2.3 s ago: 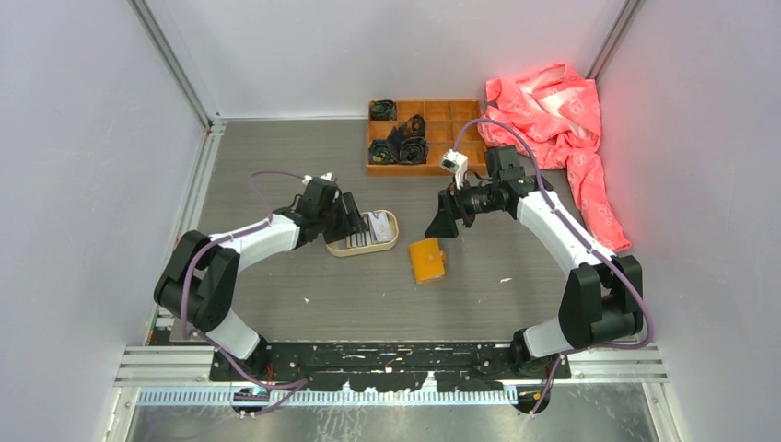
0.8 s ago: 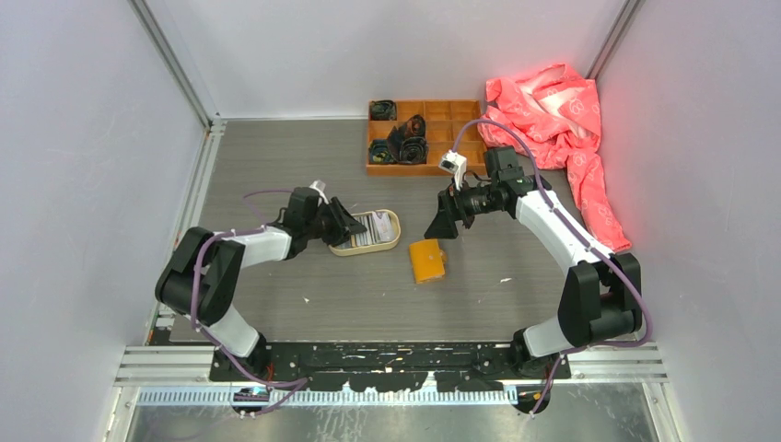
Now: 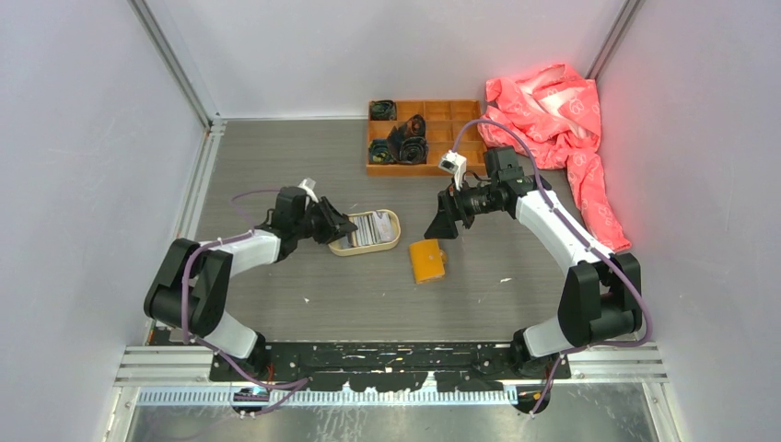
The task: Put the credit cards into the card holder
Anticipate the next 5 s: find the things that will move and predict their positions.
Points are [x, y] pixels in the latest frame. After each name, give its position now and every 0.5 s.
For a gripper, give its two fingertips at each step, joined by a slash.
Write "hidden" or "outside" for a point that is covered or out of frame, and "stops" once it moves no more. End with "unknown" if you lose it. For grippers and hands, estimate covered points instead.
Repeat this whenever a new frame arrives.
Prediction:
black credit card: hidden [340, 232] [339, 232] [337, 232] [334, 232] [346, 241] [372, 259] [391, 260] [397, 258] [400, 255] [424, 233]
robot's left gripper: [352, 231]/[357, 228] [349, 235]/[351, 233] [341, 235]/[342, 234] [340, 239]/[343, 238] [338, 241]/[340, 240] [327, 238]/[328, 238] [362, 259]/[363, 259] [392, 266]/[392, 267] [394, 263]/[395, 264] [395, 264]/[396, 266] [366, 271]/[380, 275]
robot's right gripper: [425, 235]/[436, 221] [425, 235]/[436, 221] [425, 235]/[436, 221] [425, 235]/[436, 221] [425, 235]/[436, 221] [425, 235]/[436, 221] [429, 255]/[434, 227] [408, 264]/[409, 243] [402, 258]/[402, 247] [404, 252]/[404, 252] [435, 222]/[435, 222]

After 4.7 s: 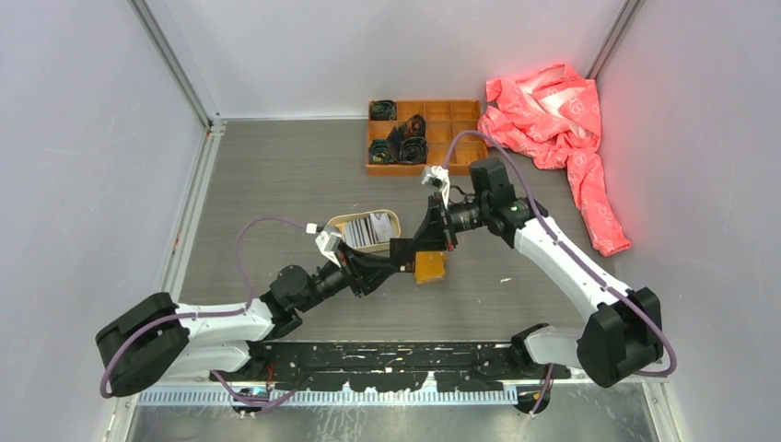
black credit card: [402, 254] [435, 226] [456, 213] [466, 207] [464, 209] [459, 213] [428, 243] [397, 273] [404, 267] [410, 261] [410, 258]
orange card holder: [427, 260] [427, 260] hidden hidden hidden hidden hidden [384, 277] stops
robot's left gripper: [390, 259]/[395, 265] [365, 267]/[391, 275] [400, 257]/[432, 263] [420, 255]/[451, 266] [421, 259]/[439, 267] [406, 256]/[407, 257] [367, 270]/[368, 270] [361, 284]/[362, 284] stops
robot's right gripper: [408, 247]/[408, 247] [441, 219]/[441, 219] [462, 208]/[462, 208] [471, 205]/[471, 205] [469, 206]/[469, 206] [465, 209]/[465, 209] [430, 229]/[430, 229] [400, 266]/[400, 266] [411, 260]/[411, 260] [414, 255]/[414, 255] [406, 256]/[406, 256]

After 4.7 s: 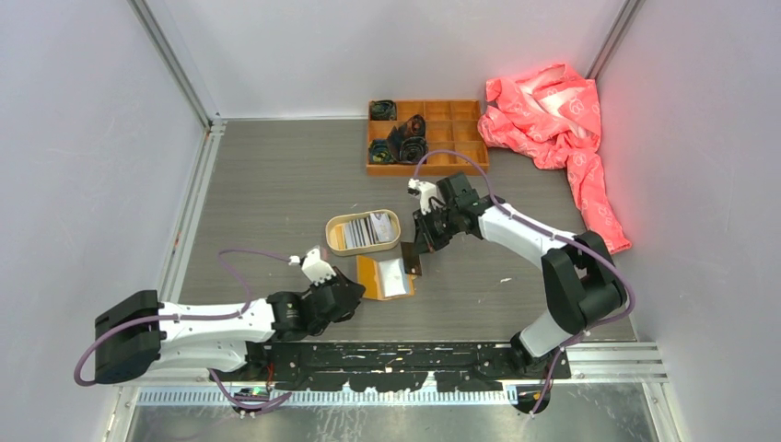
black credit card: [411, 258] [409, 259] [408, 260] [406, 261] [408, 260] [414, 257] [412, 256] [404, 258] [397, 263] [391, 270] hidden
robot's left gripper: [361, 287]/[362, 287] [365, 289]/[366, 288] [364, 289]/[365, 288] [374, 288]/[375, 287] [369, 290]/[370, 290] [368, 292]/[369, 291] [366, 292]/[367, 292] [367, 292]/[369, 291] [369, 292]/[375, 291] [361, 293]/[382, 289] [358, 286]/[376, 285]
robot's right gripper: [413, 252]/[413, 252] [403, 256]/[403, 256] [407, 248]/[407, 248] [403, 250]/[403, 250] [414, 251]/[414, 251] [418, 249]/[418, 249] [418, 251]/[418, 251] [408, 252]/[408, 252] [403, 259]/[403, 259] [395, 263]/[395, 263] [395, 269]/[395, 269]

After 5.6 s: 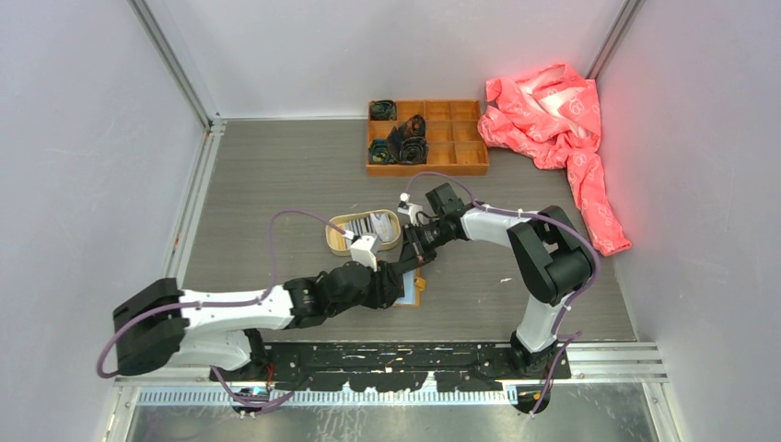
robot's left gripper: [390, 286]/[401, 289] [373, 282]/[386, 282] [375, 284]/[387, 284] [384, 284]/[389, 283] [386, 284]/[386, 284] [379, 281]/[380, 281] [376, 279]/[376, 278] [367, 284]/[368, 284] [371, 279]/[372, 279] [370, 272]/[370, 272] [376, 271]/[376, 271]
robot's right gripper: [396, 273]/[396, 273] [396, 272]/[396, 272] [391, 273]/[391, 273] [390, 279]/[390, 279] [395, 279]/[398, 277] [401, 298]/[404, 276] [410, 304]/[407, 278] [413, 295]/[409, 276] stops

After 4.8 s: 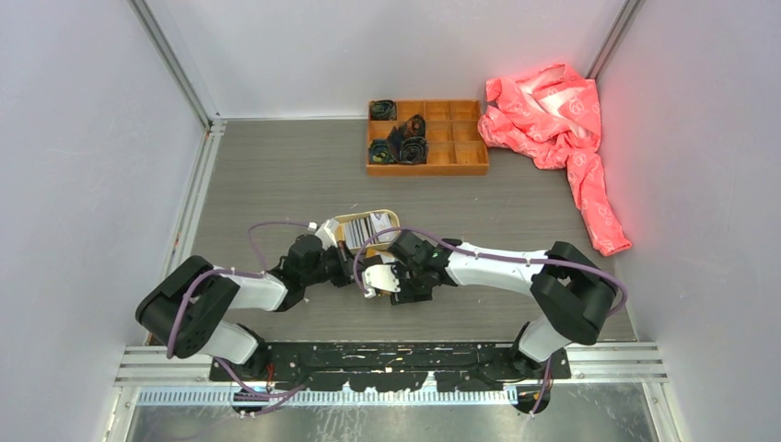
orange card holder: [390, 278] [390, 278] [390, 278] [391, 279] [395, 282] [398, 286] [398, 286] stops
robot's left gripper: [374, 273]/[374, 273] [376, 270]/[377, 270] [378, 271]/[379, 271] [383, 273]/[383, 273] [389, 283]/[389, 283] [391, 286]/[392, 286] [392, 286]/[392, 286] stops
robot's right gripper: [413, 296]/[409, 278] [413, 296]/[409, 279] [413, 296]/[409, 279] [413, 296]/[409, 279] [420, 299]/[416, 276] [417, 274]/[424, 259] [419, 271]/[422, 265] [418, 272]/[420, 268] stops

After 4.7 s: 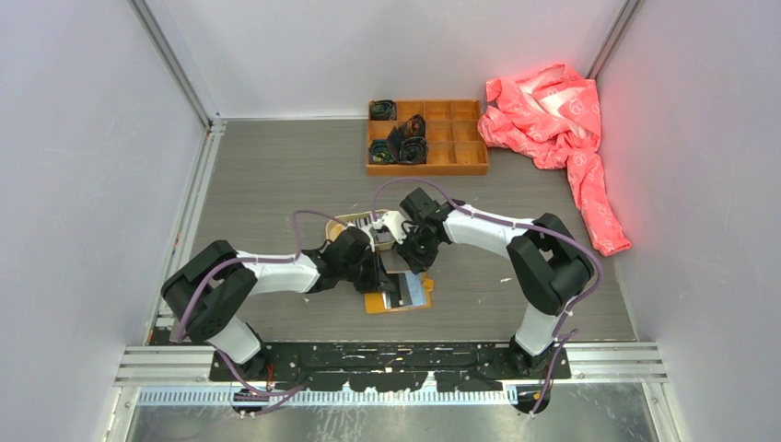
black credit card: [399, 289] [400, 289] [400, 289] hidden hidden hidden hidden [395, 278] [398, 277] [401, 275] [403, 274]
robot's left gripper: [393, 291]/[394, 291] [394, 291]/[396, 291] [392, 292]/[397, 290] [392, 292]/[398, 290] [392, 292]/[398, 290] [392, 292]/[398, 290] [391, 289]/[397, 287] [382, 291]/[387, 290] [377, 297]/[380, 297] [386, 288]/[389, 288] [384, 284]/[387, 283]
robot's right gripper: [414, 272]/[415, 270] [412, 272]/[415, 265] [411, 298]/[410, 293] [393, 305]/[392, 303] [387, 303]/[386, 301] [388, 298]/[387, 296] [400, 292]/[399, 290] [404, 271]/[405, 267] [407, 278]/[408, 275] [405, 287]/[406, 284] [422, 261]/[424, 257]

